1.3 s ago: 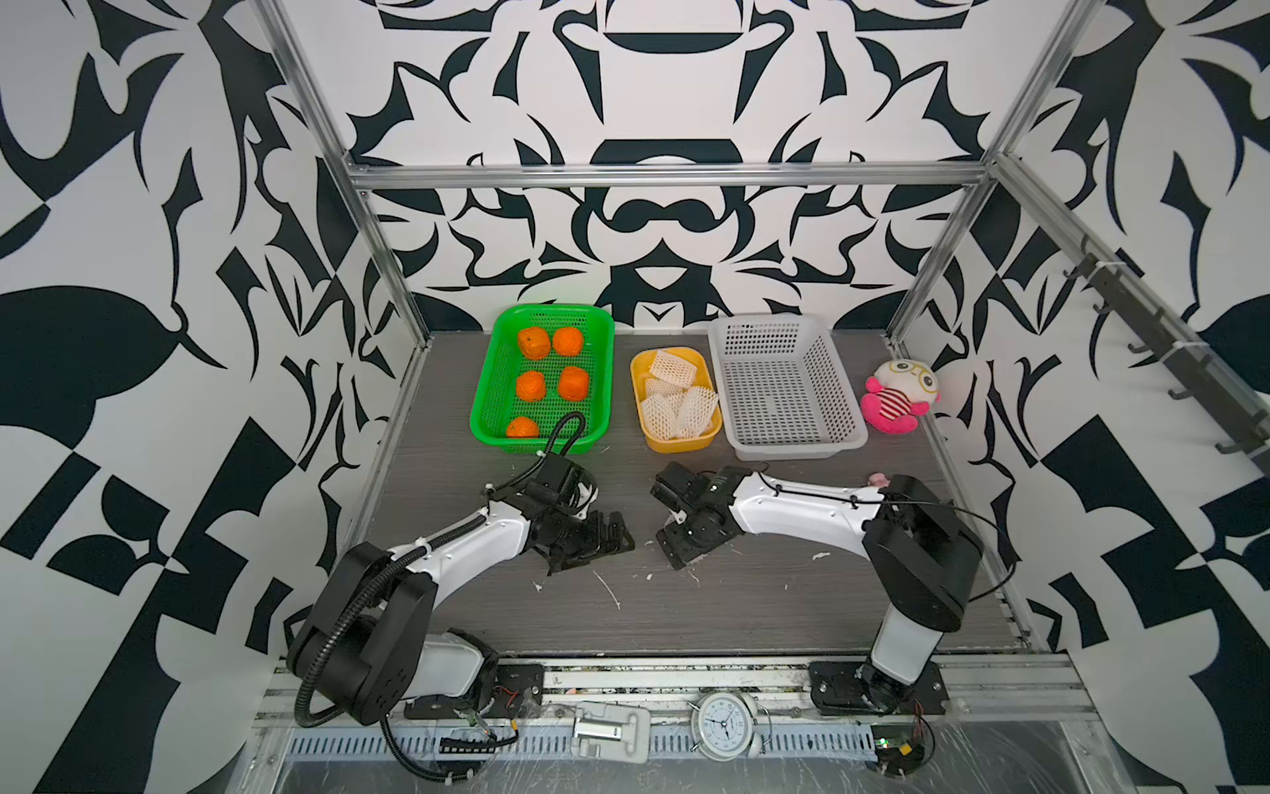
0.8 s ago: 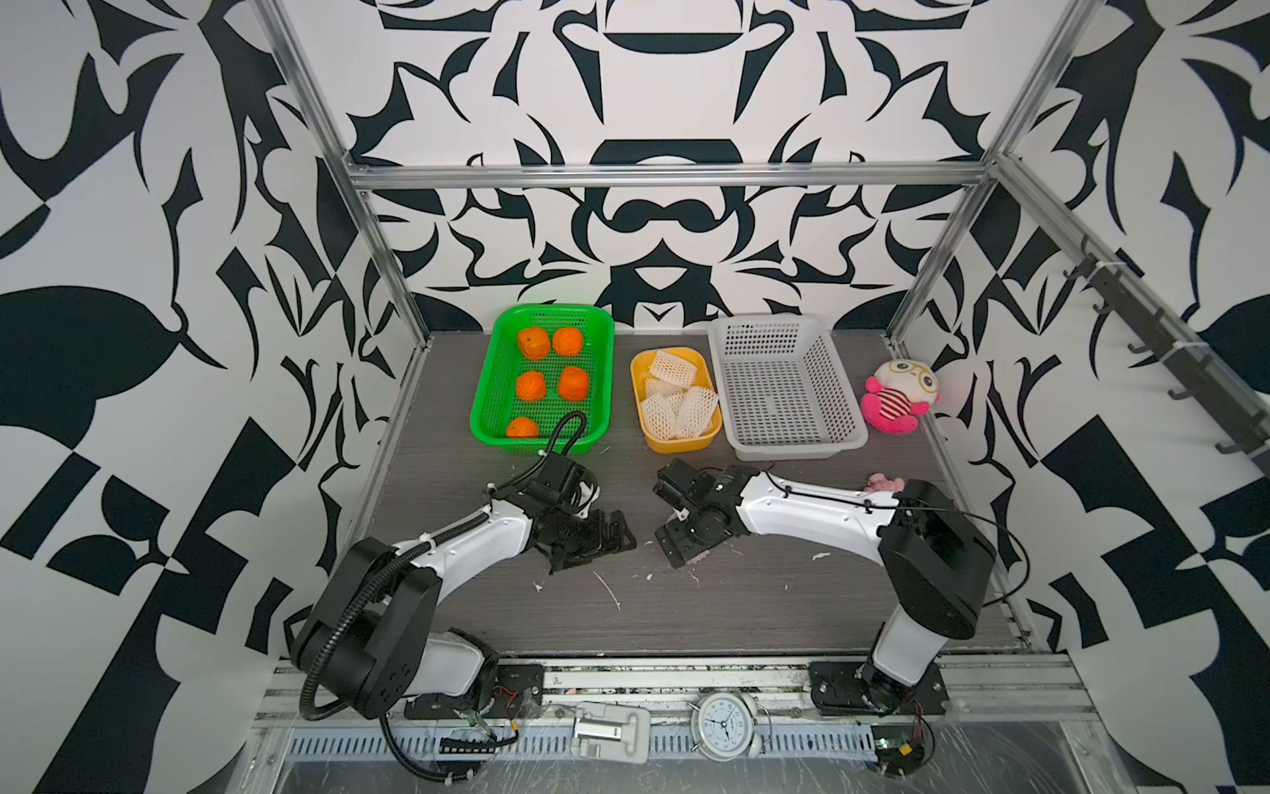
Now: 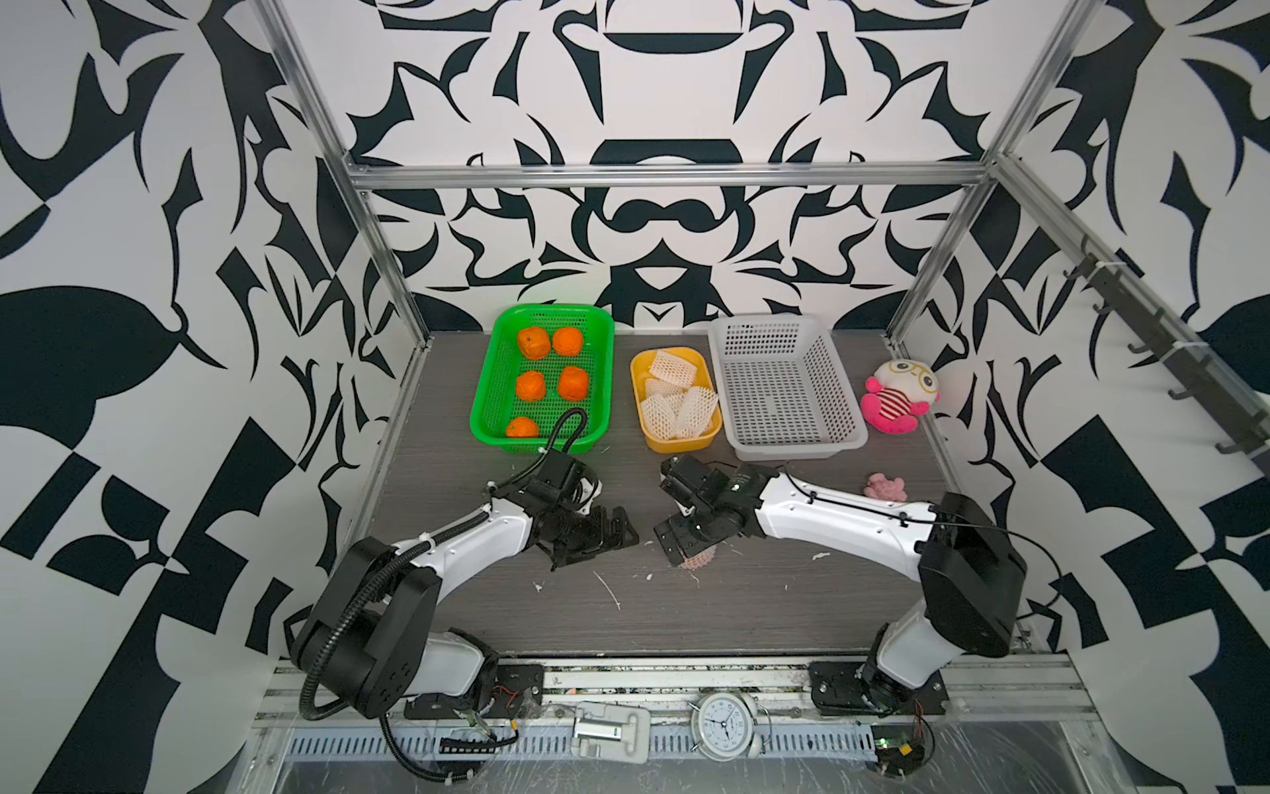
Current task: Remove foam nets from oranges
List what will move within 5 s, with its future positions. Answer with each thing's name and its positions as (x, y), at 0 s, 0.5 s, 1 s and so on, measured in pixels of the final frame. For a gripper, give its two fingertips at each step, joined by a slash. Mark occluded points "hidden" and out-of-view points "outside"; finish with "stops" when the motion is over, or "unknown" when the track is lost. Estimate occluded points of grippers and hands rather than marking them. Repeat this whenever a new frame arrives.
white foam net: (690, 542) (690, 542) (690, 542) (690, 542) (690, 542) (687, 542) (682, 540) (681, 540) (682, 540) (684, 538) (673, 519)
robot's left gripper: (595, 554)/(637, 541) (621, 546)/(657, 531) (636, 542)/(666, 527) (643, 540)/(670, 524) (645, 536)/(671, 519) (645, 531)/(671, 514) (645, 531)/(671, 513) (645, 531)/(671, 513) (642, 527)/(668, 509) (637, 523)/(663, 506) (633, 506)/(659, 490)
robot's right gripper: (662, 545)/(706, 522) (673, 534)/(716, 507) (701, 556)/(739, 531) (692, 562)/(727, 537) (684, 557)/(714, 530) (686, 554)/(708, 533) (689, 549)/(702, 537) (692, 545)/(699, 538) (693, 544)/(698, 539) (694, 541)/(698, 538) (684, 519)/(687, 516)

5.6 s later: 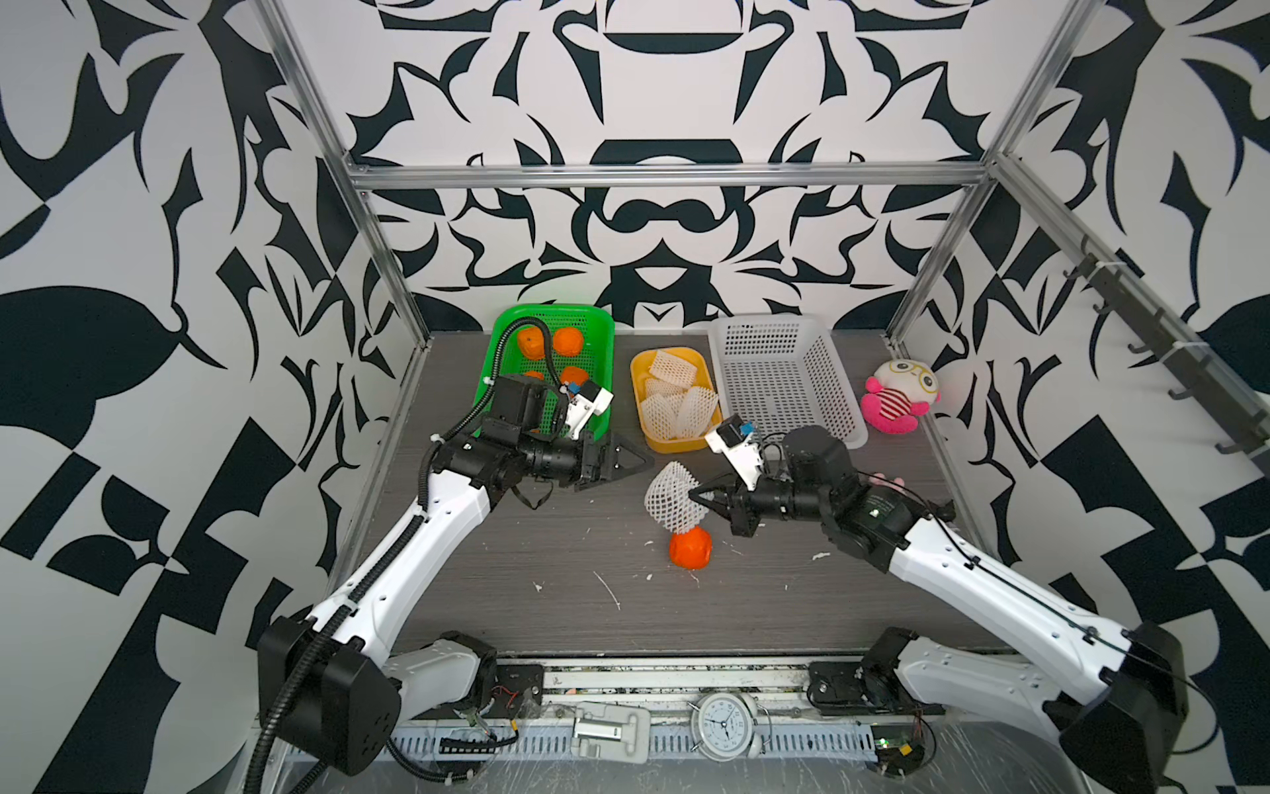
white foam net: (675, 498) (671, 502) (673, 502) (674, 500) (680, 488) (688, 471) (700, 451) (704, 439) (706, 438) (703, 433) (699, 426)
robot's left gripper: (626, 473)/(653, 464) (641, 485)/(661, 483) (657, 499)/(670, 503) (660, 504)/(665, 505) (665, 501)/(668, 500) (676, 479)/(677, 478) (688, 455)/(689, 454) (696, 442)/(696, 440) (694, 440)/(693, 439) (693, 439)/(693, 437) (673, 449)/(678, 430)
robot's right gripper: (690, 493)/(691, 493) (689, 494)/(689, 493) (687, 492)/(687, 492) (690, 488)/(690, 487) (699, 469)/(701, 461) (724, 442)/(734, 436) (733, 449)/(740, 452) (725, 446)/(730, 449) (719, 441)/(728, 448) (712, 427)/(714, 432) (708, 418)/(708, 419)

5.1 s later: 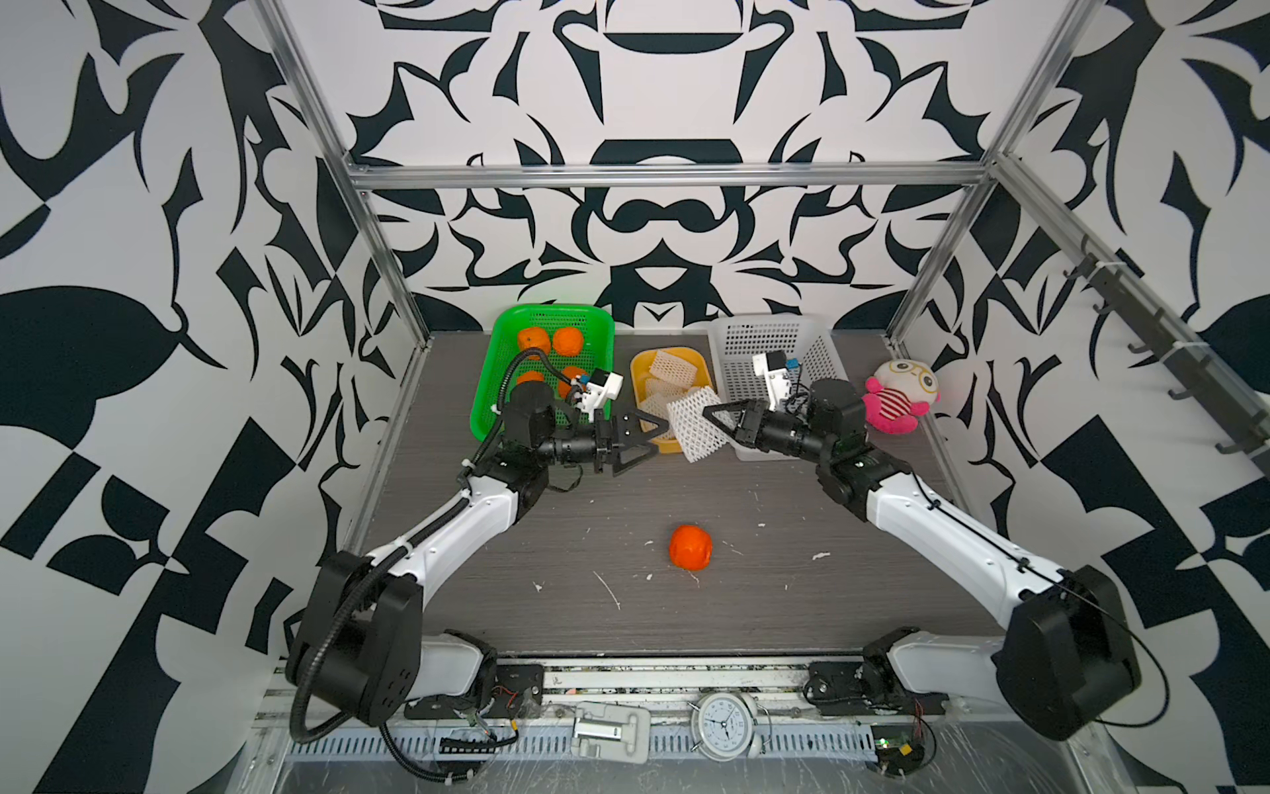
white foam net: (698, 425) (678, 379) (663, 369) (664, 376) (667, 385) (669, 389) (668, 385) stops
robot's left gripper: (657, 448)/(667, 426) (596, 440)/(623, 420) (589, 449)/(620, 429) (588, 451)/(619, 431) (588, 451)/(619, 431) (588, 452)/(619, 432) (589, 454)/(620, 435) (592, 458)/(623, 440) (625, 513)/(669, 509) (653, 537)/(700, 539) (660, 535)/(708, 542)
robot's right gripper: (708, 411)/(708, 411) (673, 355)/(674, 355) (655, 348)/(656, 348) (657, 355)/(658, 355) (655, 366)/(659, 367) (653, 372)/(668, 373) (652, 359)/(671, 359) (651, 354)/(676, 354) (701, 417)/(728, 414) (735, 492)/(779, 488) (742, 514)/(786, 512)

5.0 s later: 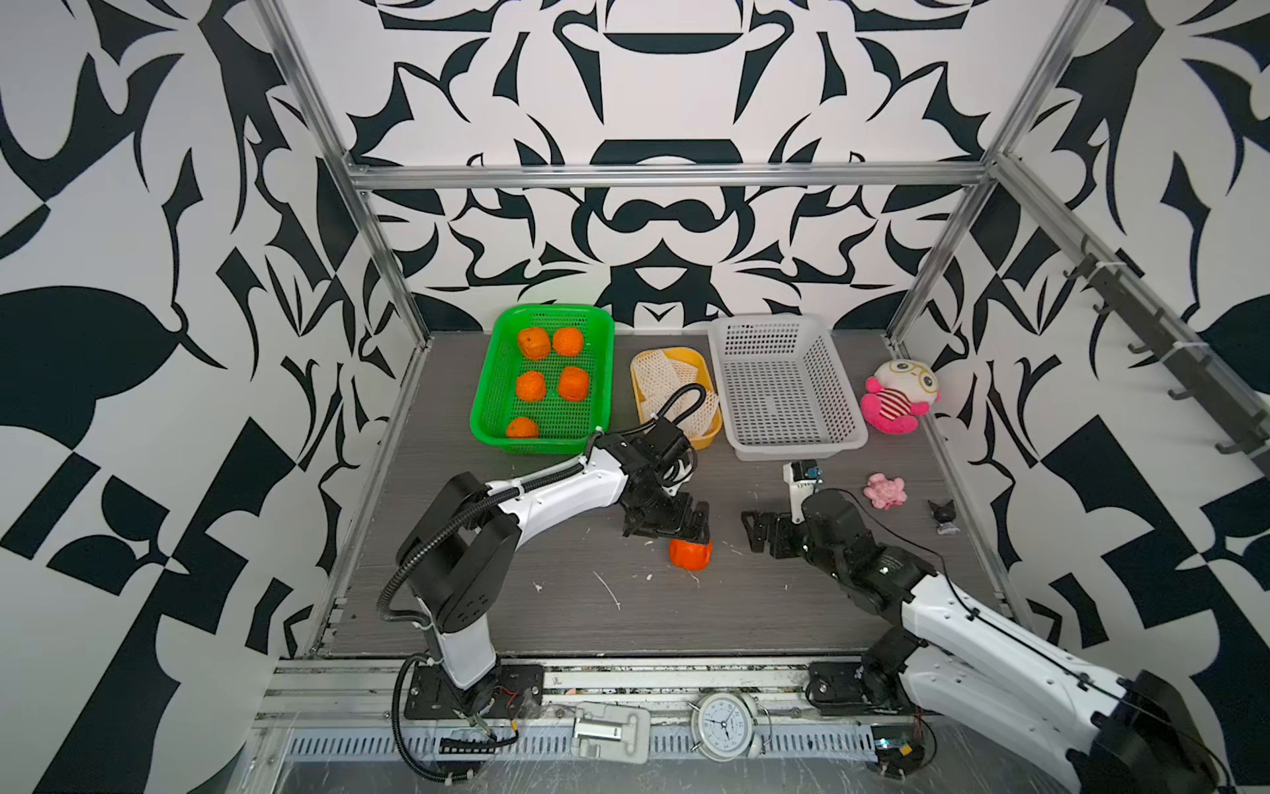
orange: (690, 548) (690, 548) (683, 546) (675, 546) (669, 536) (662, 535) (655, 534) (622, 474) (583, 436) (568, 415) (566, 403)
robot's left gripper: (660, 535)/(708, 542) (661, 544)/(709, 553) (665, 546)/(704, 553) (659, 545)/(693, 550) (653, 535)/(687, 539) (647, 533)/(680, 534) (640, 536)/(673, 536) (612, 479)/(647, 478) (566, 438)/(602, 434) (551, 417)/(587, 413) (547, 404)/(583, 402)
robot's right gripper: (742, 514)/(786, 512) (743, 518)/(786, 516) (742, 518)/(785, 516) (734, 517)/(777, 514) (726, 509)/(768, 505) (717, 505)/(759, 497) (709, 494)/(750, 479) (703, 494)/(743, 477) (682, 478)/(722, 459) (671, 477)/(709, 457) (668, 474)/(707, 454)

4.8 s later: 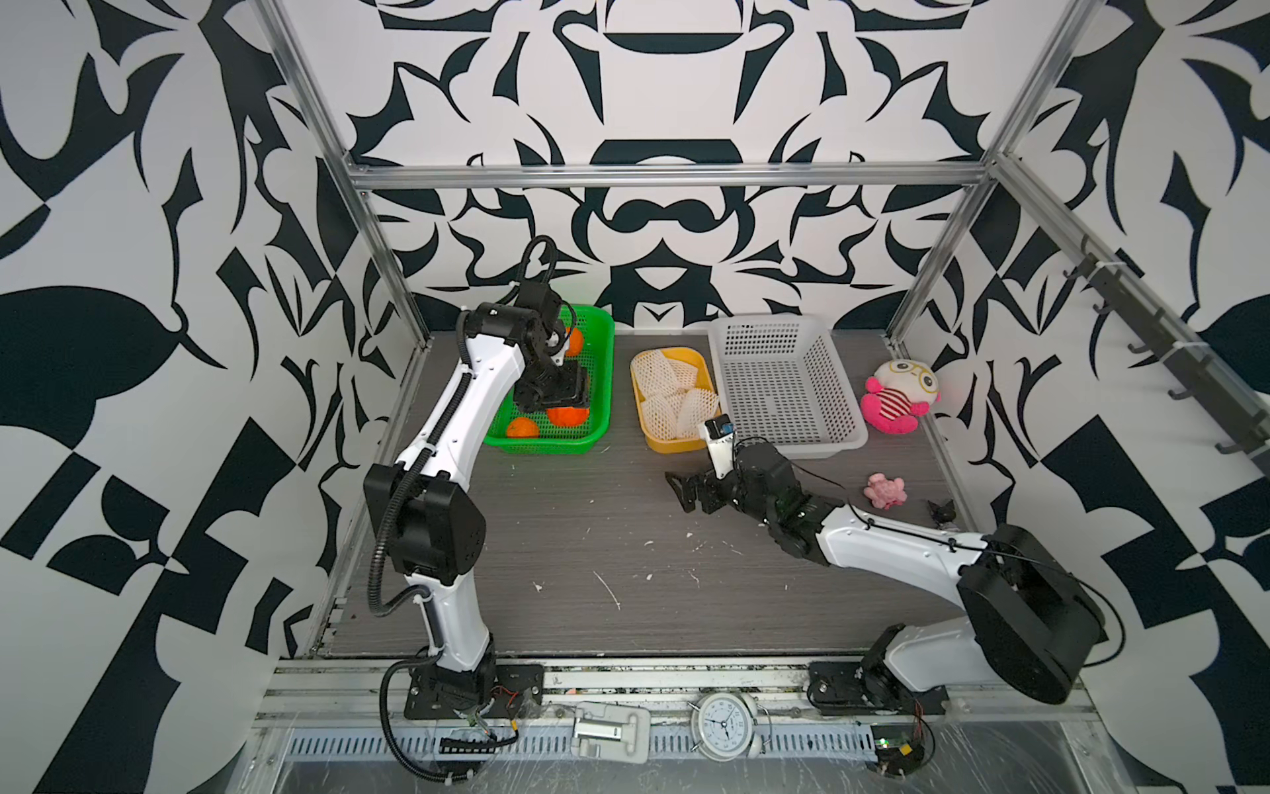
robot's left gripper: (549, 407)/(585, 404) (544, 397)/(580, 396) (537, 389)/(573, 391) (543, 405)/(576, 408) (549, 422)/(581, 425) (552, 423)/(584, 427) (551, 424)/(585, 428) (551, 425)/(589, 430) (542, 426)/(586, 433) (522, 422)/(575, 426) (490, 475)/(548, 474)
robot's right gripper: (669, 474)/(708, 454) (665, 475)/(703, 455) (662, 477)/(699, 457) (663, 480)/(700, 460) (665, 480)/(702, 459) (665, 481)/(703, 460) (666, 480)/(703, 459) (669, 478)/(707, 457) (672, 476)/(710, 456) (704, 462)/(750, 446) (780, 487)/(835, 475)

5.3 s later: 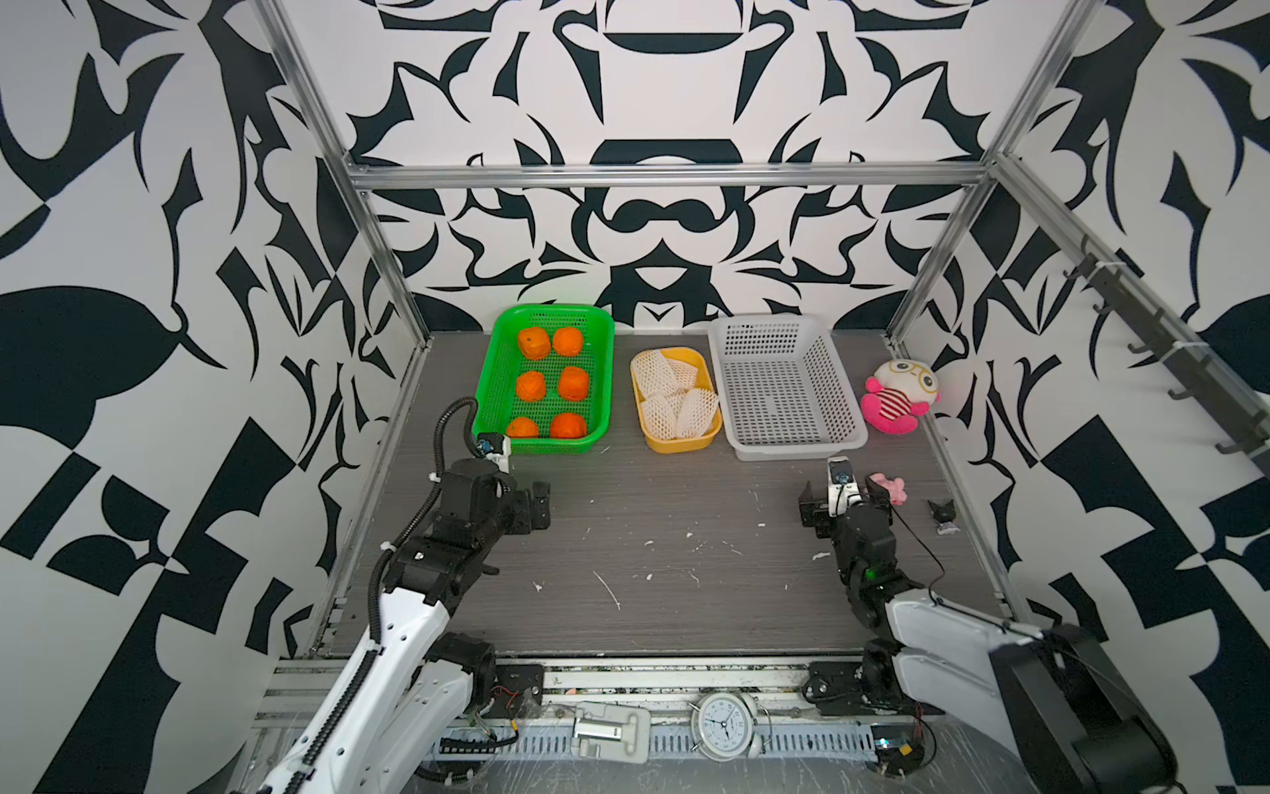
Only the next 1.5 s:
robot's left gripper: (495, 489)/(548, 488) (500, 475)/(545, 480) (489, 457)/(538, 458) (484, 448)/(532, 447)
robot's right gripper: (811, 485)/(866, 481) (798, 465)/(848, 462) stops

